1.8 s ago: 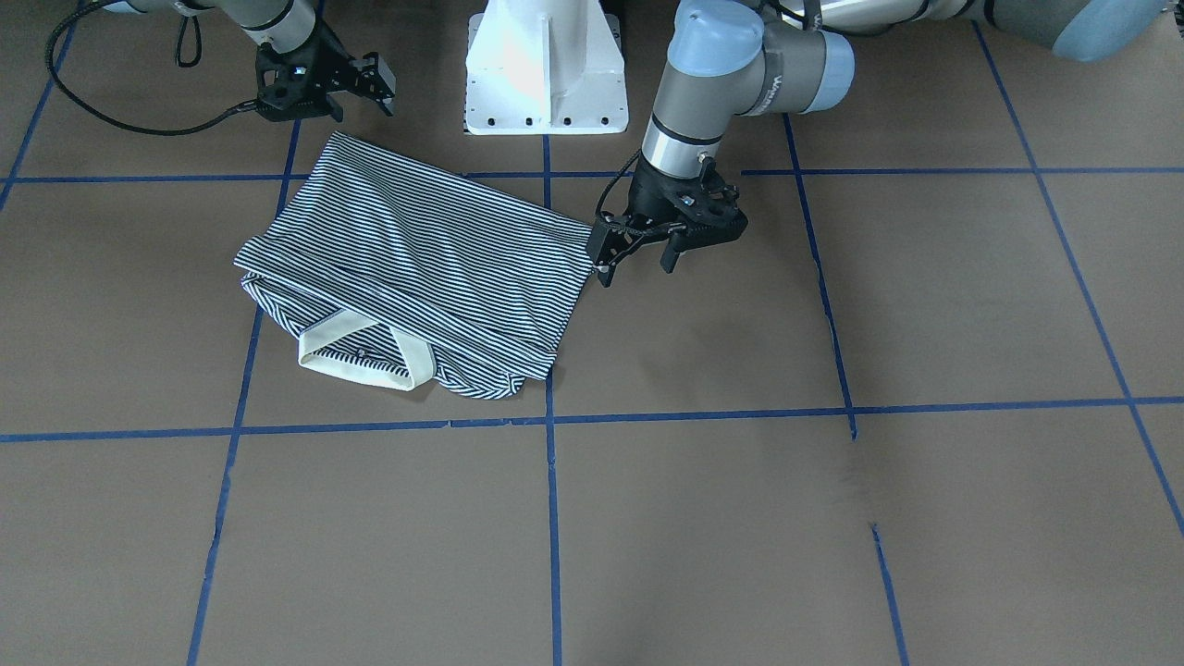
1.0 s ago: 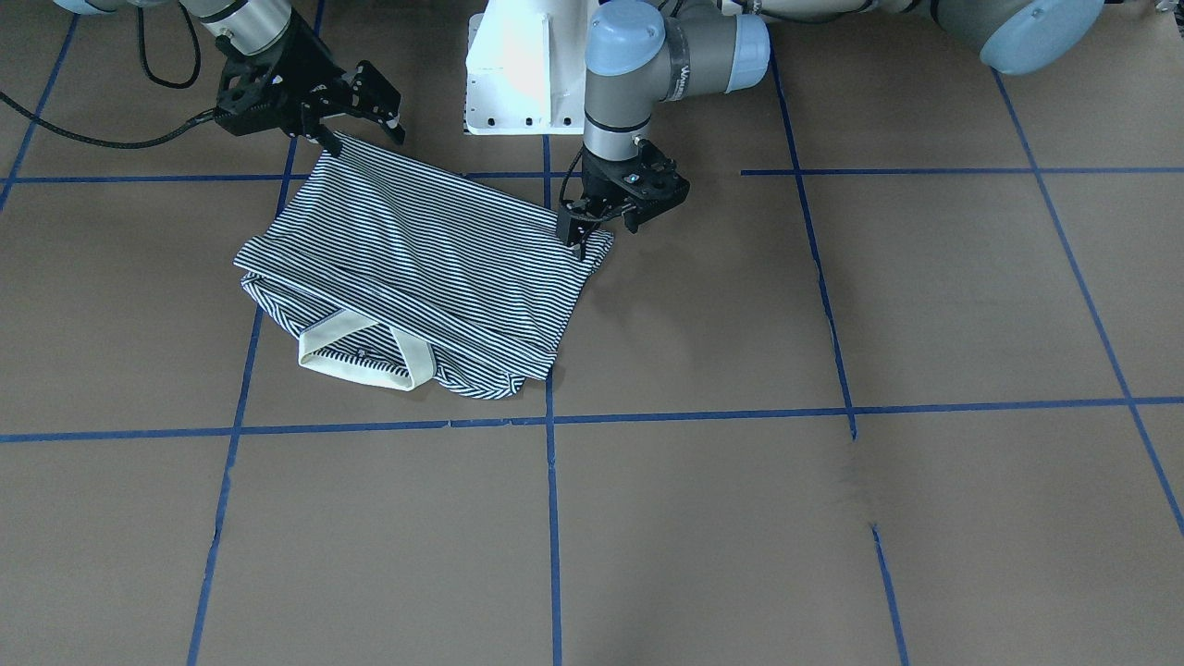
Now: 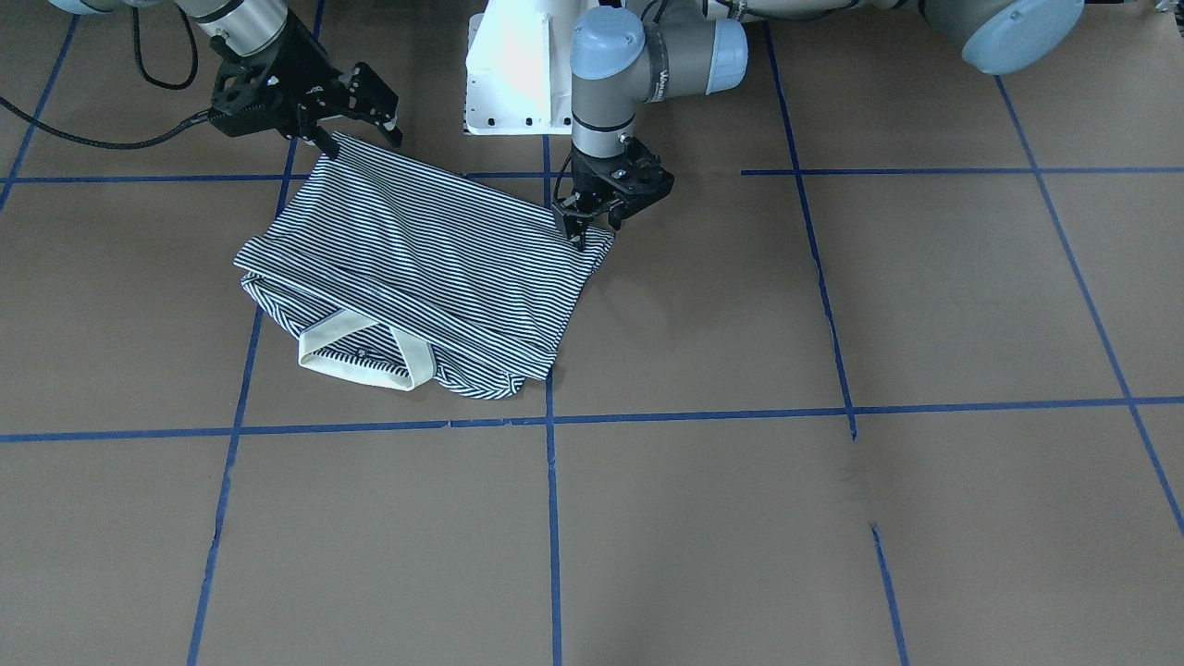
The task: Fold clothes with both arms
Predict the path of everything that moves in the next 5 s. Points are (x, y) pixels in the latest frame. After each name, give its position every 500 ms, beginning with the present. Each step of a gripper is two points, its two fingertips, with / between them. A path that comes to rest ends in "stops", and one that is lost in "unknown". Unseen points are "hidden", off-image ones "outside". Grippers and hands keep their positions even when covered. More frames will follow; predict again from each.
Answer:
striped shirt with white collar: (422, 268) (422, 268) (454, 288) (489, 311) (525, 333) (535, 348) (541, 362) (546, 376) stops
robot's left gripper: (615, 226)/(575, 248) (594, 241)/(593, 242) (606, 255)/(605, 255) (646, 306)/(645, 306) (687, 397)/(685, 397) (656, 502)/(655, 502) (671, 531)/(649, 536) (735, 502)/(666, 511) (742, 423)/(671, 423) (759, 341)/(689, 335) (758, 285)/(688, 278)
robot's right gripper: (399, 144)/(341, 156) (398, 145)/(340, 157) (395, 148)/(337, 159) (393, 150)/(335, 161) (391, 152)/(333, 162) (387, 155)/(329, 165) (379, 163)/(320, 172) (378, 199)/(318, 206) (418, 226)/(352, 227) (482, 240)/(416, 238) (530, 244)/(466, 241)

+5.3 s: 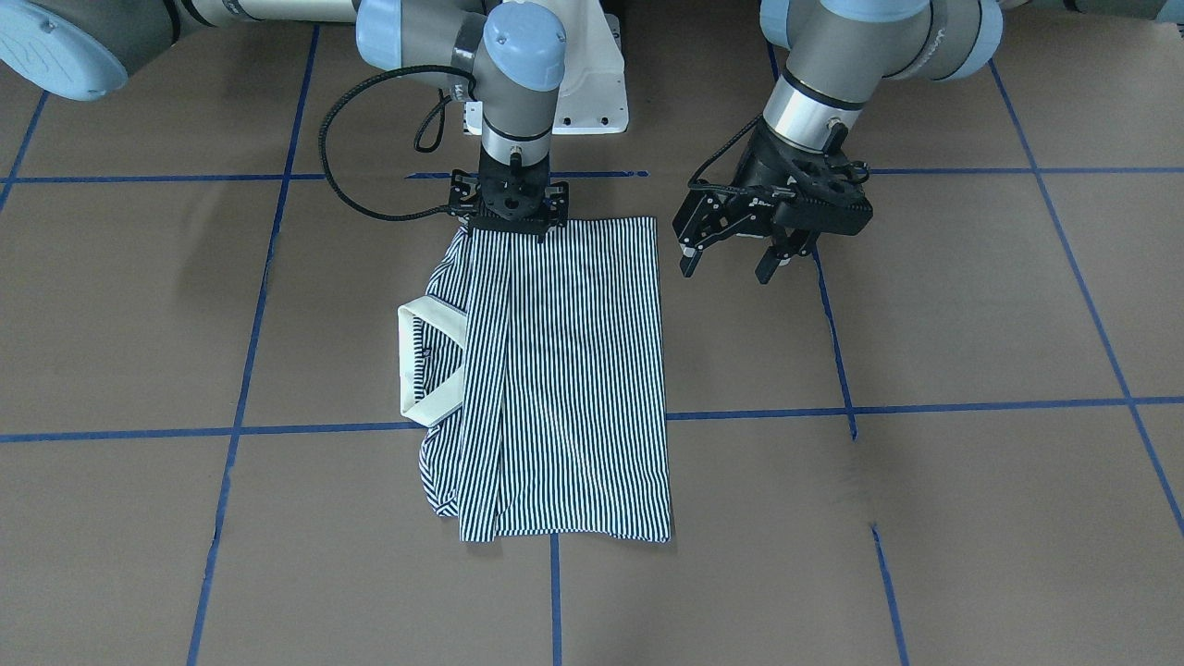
robot's right gripper: (537, 238)/(474, 232) (520, 237)/(459, 229) (520, 234)/(460, 227) (515, 234)/(456, 227) (508, 233)/(448, 226) (491, 234)/(432, 226) (496, 233)/(436, 226) (518, 225)/(458, 220) (516, 225)/(457, 222) (507, 227)/(449, 224) (486, 236)/(426, 233)

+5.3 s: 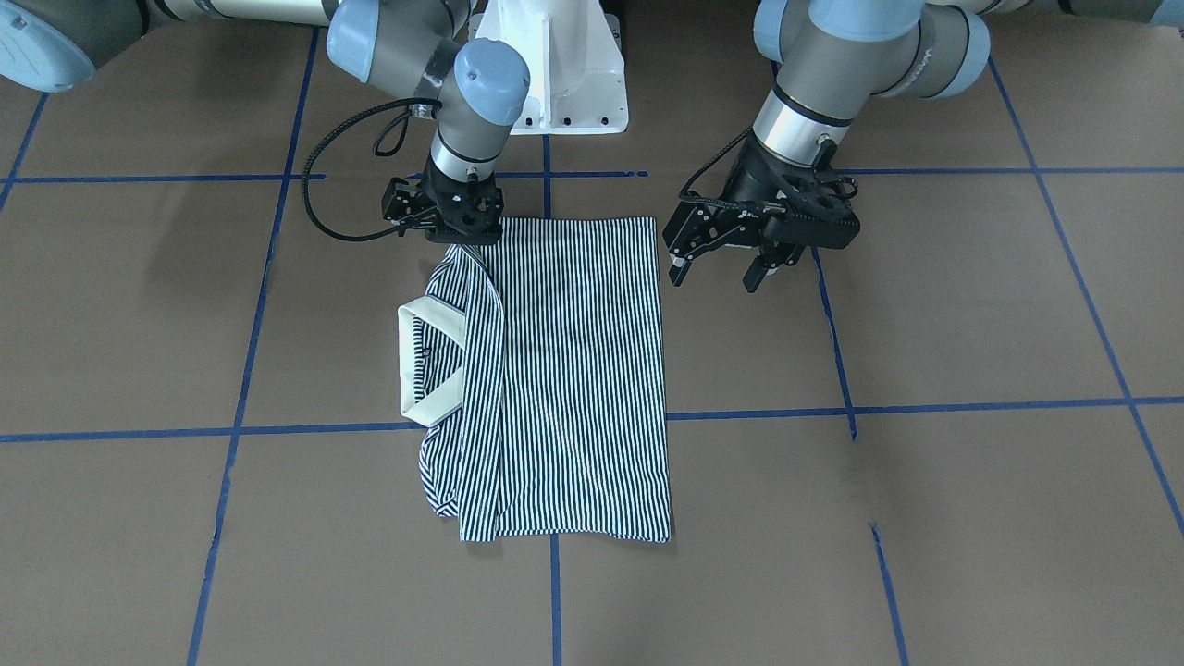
robot's right gripper: (463, 235)/(402, 232) (451, 232)/(389, 230) (478, 240)/(417, 241) (497, 262)/(436, 266) (485, 270)/(425, 273) (427, 282)/(363, 284) (425, 270)/(357, 274) (496, 289)/(432, 295) (503, 293)/(442, 298) (494, 293)/(433, 298) (486, 294)/(425, 298)

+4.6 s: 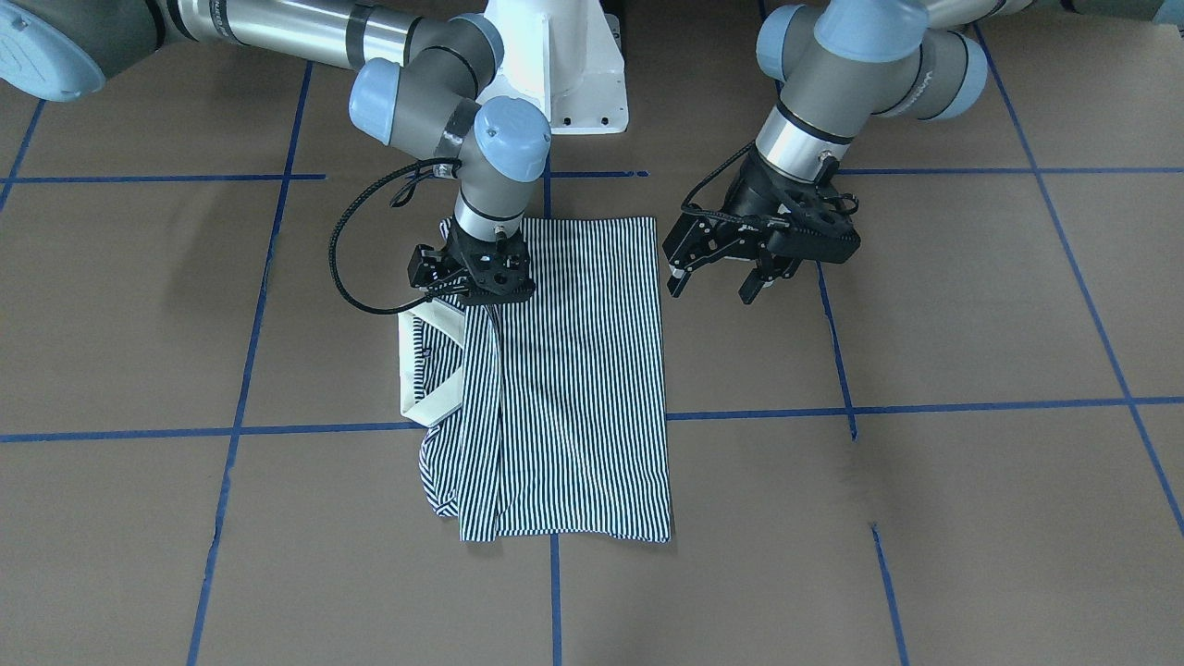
robot's right gripper: (492, 293)/(431, 298) (484, 294)/(424, 298) (474, 299)/(413, 301) (458, 306)/(395, 306) (370, 330)/(300, 332) (393, 342)/(319, 348) (492, 391)/(420, 402) (493, 405)/(423, 415) (480, 399)/(413, 409) (472, 398)/(406, 407) (433, 416)/(363, 425)

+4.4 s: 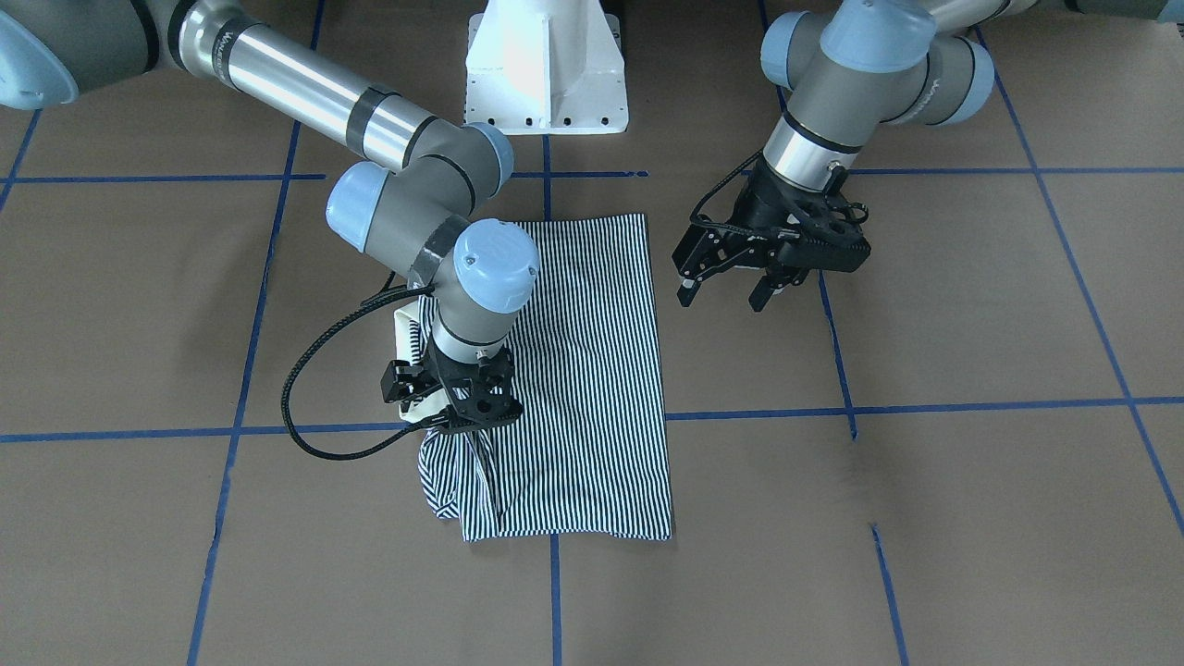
robot's left gripper: (750, 309)/(683, 303) (745, 307)/(679, 301) (741, 306)/(674, 299) (746, 306)/(679, 299) (753, 312)/(685, 305) (751, 311)/(682, 303) (748, 310)/(679, 302) (743, 307)/(677, 303) (698, 258)/(640, 268) (660, 213)/(611, 232) (660, 215)/(614, 236)
robot's right gripper: (474, 397)/(408, 407) (446, 412)/(377, 421) (333, 443)/(252, 458) (399, 442)/(316, 459) (481, 467)/(406, 488) (475, 486)/(403, 506) (420, 512)/(344, 534) (429, 475)/(350, 497) (419, 351)/(341, 361) (414, 289)/(341, 292) (417, 283)/(344, 286)

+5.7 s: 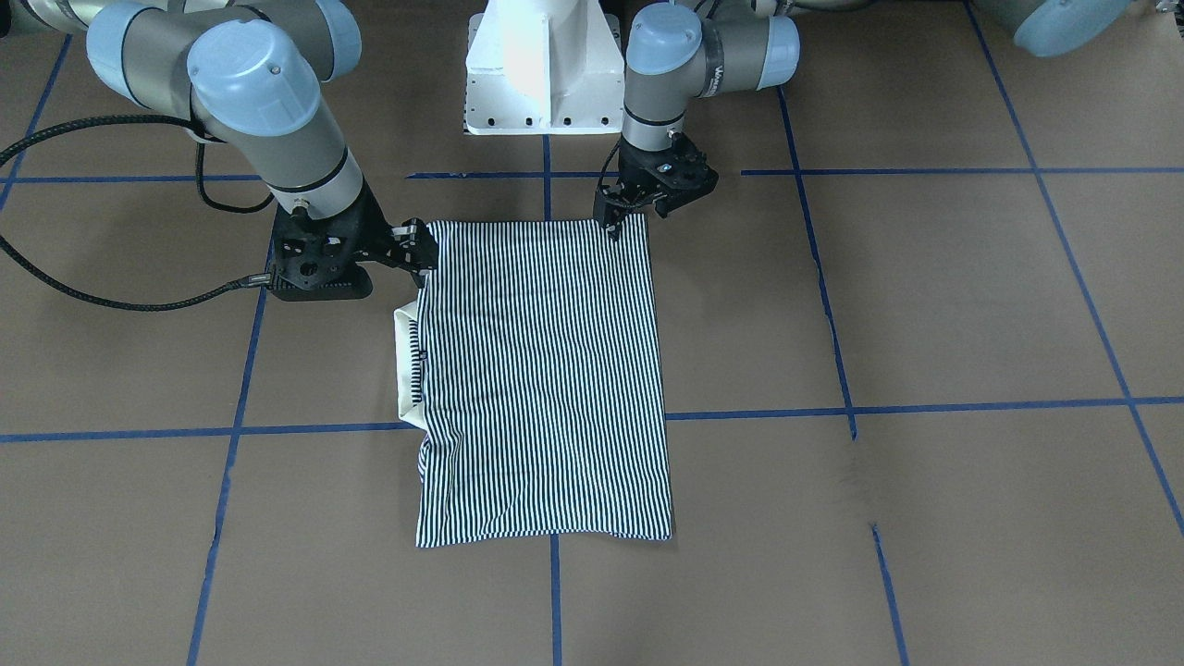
robot's left gripper: (658, 218)/(613, 238) (646, 220)/(611, 236) (626, 227)/(625, 227) (623, 221)/(621, 221) (618, 212)/(616, 213) stops
robot's right gripper: (421, 282)/(347, 285) (422, 278)/(348, 282) (421, 278)/(347, 281) (431, 268)/(358, 267) (483, 236)/(423, 218) (498, 233)/(453, 200) (502, 248)/(460, 213) (499, 247)/(458, 212) (488, 252)/(447, 216) (487, 254)/(448, 219) (482, 251)/(455, 227)

